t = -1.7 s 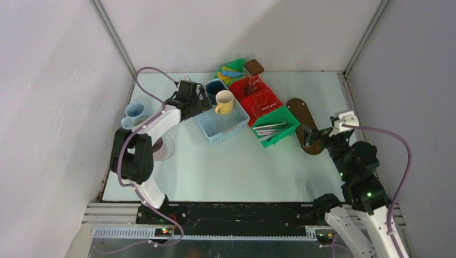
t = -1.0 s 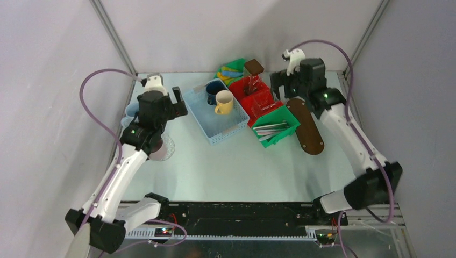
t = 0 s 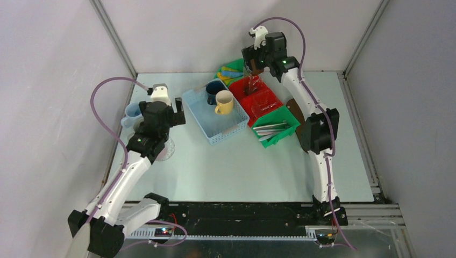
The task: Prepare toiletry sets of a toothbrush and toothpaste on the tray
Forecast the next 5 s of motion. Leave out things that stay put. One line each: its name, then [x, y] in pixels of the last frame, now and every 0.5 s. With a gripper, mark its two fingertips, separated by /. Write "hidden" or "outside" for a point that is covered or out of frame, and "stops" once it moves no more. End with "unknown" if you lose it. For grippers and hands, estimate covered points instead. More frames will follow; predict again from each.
clear rack with brown wooden ends: [252, 78] [251, 78] [252, 78] [254, 76] [257, 76] [262, 87] [258, 103] [255, 112] [253, 118] [244, 119] [218, 117]
robot's left gripper: [157, 112]/[179, 110] [157, 113]/[179, 111] [157, 113]/[179, 111] [156, 114]/[179, 111] [156, 112]/[178, 109] [171, 111]/[192, 106] [213, 108]/[230, 107] [240, 110]/[252, 115] [252, 118]/[255, 119] [252, 119]/[252, 119] [225, 116]/[225, 116]
robot's right gripper: [245, 64]/[261, 56] [248, 73]/[262, 65] [246, 74]/[260, 65] [252, 72]/[267, 66] [257, 61]/[273, 59] [268, 63]/[283, 67] [261, 80]/[275, 86] [255, 90]/[270, 95] [253, 96]/[268, 100] [250, 95]/[264, 98] [280, 83]/[296, 84]

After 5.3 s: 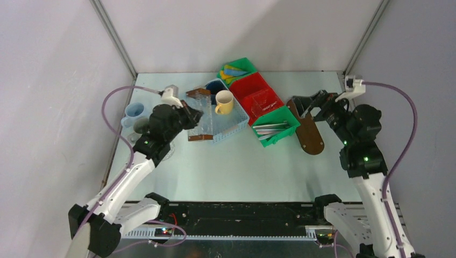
clear rack with brown wooden ends: [200, 115] [183, 114] [177, 111] [178, 113] [178, 116] [176, 118] [174, 120] stops
robot's left gripper: [202, 112]/[202, 112] [176, 104]/[176, 104] [175, 105]/[175, 105] [179, 108]/[179, 108] [174, 110]/[174, 110] [170, 117]/[172, 112] [165, 119]/[171, 107] [161, 124]/[170, 109] [166, 115]/[177, 104] [172, 117]/[181, 108] [172, 117]/[179, 111]
robot's right gripper: [294, 96]/[313, 95] [318, 119]/[342, 122] [326, 125]/[352, 129] stops

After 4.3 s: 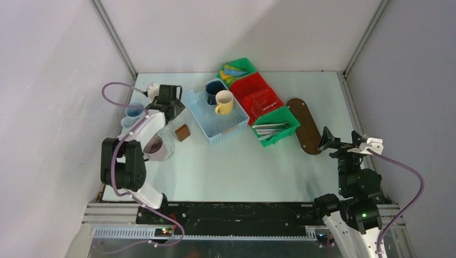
robot's left gripper: [170, 117]/[179, 108] [172, 114]/[179, 108] [173, 117]/[177, 114] [171, 115]/[174, 113] [170, 113]/[173, 112] [170, 114]/[173, 112] [167, 116]/[175, 110] [165, 109]/[181, 99] [188, 92]/[207, 88] [208, 95]/[219, 93] [217, 96]/[220, 96]
robot's right gripper: [326, 126]/[352, 130] [325, 126]/[351, 129] [325, 126]/[351, 129] [324, 126]/[350, 129] [324, 126]/[350, 129] [324, 126]/[350, 129] [323, 126]/[349, 129] [315, 125]/[340, 126] [294, 122]/[316, 121] [290, 127]/[312, 126] [289, 128]/[310, 127]

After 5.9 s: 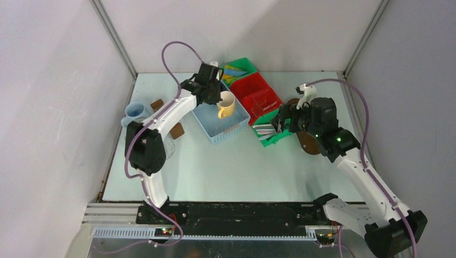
yellow mug: [227, 104] [234, 112] [238, 117] [243, 120] [272, 109] [298, 99] [305, 97] [304, 102] [311, 102] [316, 102] [310, 99]
robot's left gripper: [218, 99]/[218, 99] [227, 105]/[227, 105] [232, 110]/[232, 110] [235, 112]/[235, 112] [213, 97]/[235, 100] [175, 102]/[197, 100] [163, 107]/[186, 105] stops
robot's right gripper: [271, 120]/[290, 116] [251, 110]/[267, 104] [243, 116]/[256, 111] [248, 117]/[249, 117] [268, 115]/[269, 114] [312, 99]/[313, 99] [316, 96]/[317, 96] [312, 103]/[314, 103] [323, 104]/[325, 104] [328, 104]/[329, 105] [320, 101]/[322, 101]

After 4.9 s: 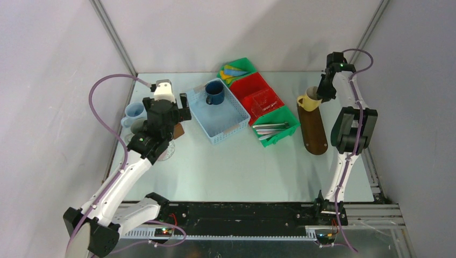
clear textured plastic holder: [263, 102] [263, 102] [263, 102] [263, 102] [263, 102] [263, 102] [263, 100] [265, 95] [268, 93] [260, 105] [259, 107]
robot's left gripper: [161, 107]/[184, 104] [161, 106]/[184, 103] [164, 106]/[187, 104] [175, 99]/[197, 96] [173, 106]/[195, 103] [169, 110]/[191, 109] [168, 109]/[190, 107] [170, 108]/[192, 107] [188, 101]/[209, 104] [215, 103]/[235, 112] [228, 101]/[245, 110]
robot's right gripper: [321, 101]/[322, 101] [320, 103]/[322, 104] [317, 99]/[327, 103] [317, 82]/[334, 89] [266, 94]/[280, 90] [254, 103]/[262, 99] [256, 104]/[256, 104] [262, 85]/[262, 85] [268, 88]/[268, 88] [264, 98]/[264, 98] [266, 101]/[266, 101]

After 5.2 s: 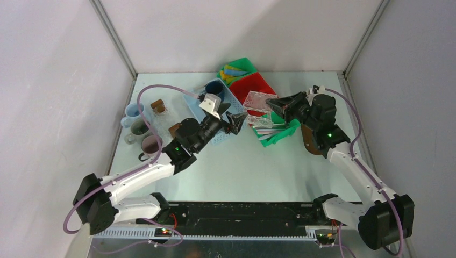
clear textured plastic holder: [259, 108] [259, 107] [257, 108] [255, 110] [248, 117] [244, 125] [246, 127] [248, 128] [263, 128] [290, 127] [313, 120]
robot's left gripper: [231, 104]/[247, 112] [238, 113]/[251, 120] [240, 113]/[249, 117] [245, 115]/[246, 116] [241, 122]/[242, 122] [243, 130]/[243, 130] [244, 128]/[244, 128] [246, 127]/[246, 127] [238, 123]/[248, 126] [199, 105]/[219, 109] [171, 107]/[194, 109]
robot's right gripper: [267, 100]/[267, 100] [268, 99]/[268, 100] [266, 101]/[266, 101] [266, 100]/[266, 103] [277, 102]/[283, 108] [269, 117]/[280, 112] [254, 124]/[262, 115] [252, 120]/[256, 115] [265, 123]/[266, 122] [306, 120]/[307, 120] [331, 117]/[332, 116]

